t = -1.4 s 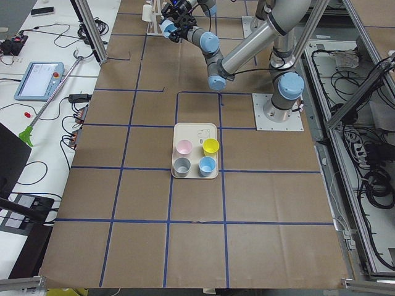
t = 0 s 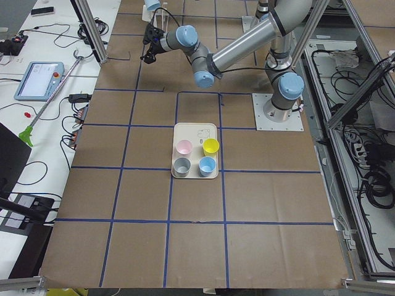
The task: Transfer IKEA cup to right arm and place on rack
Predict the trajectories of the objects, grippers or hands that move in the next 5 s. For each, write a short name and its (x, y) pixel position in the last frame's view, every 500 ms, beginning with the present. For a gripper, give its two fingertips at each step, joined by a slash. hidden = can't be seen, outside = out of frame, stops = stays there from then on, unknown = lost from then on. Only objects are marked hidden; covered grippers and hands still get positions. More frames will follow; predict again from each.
robot's left gripper: (142, 58)/(146, 42) (148, 61)/(149, 47) (162, 60)/(163, 47) (170, 58)/(170, 46) (174, 56)/(174, 44) (177, 54)/(177, 42) (178, 54)/(178, 41) (178, 54)/(177, 42) (177, 54)/(177, 42) (179, 57)/(179, 45) (180, 56)/(180, 44)
robot's right gripper: outside/(149, 3) outside outside outside outside outside outside outside outside outside outside

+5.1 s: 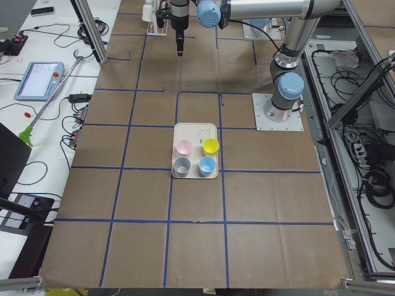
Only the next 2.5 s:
robot's right gripper: outside outside outside (194, 2)/outside outside outside

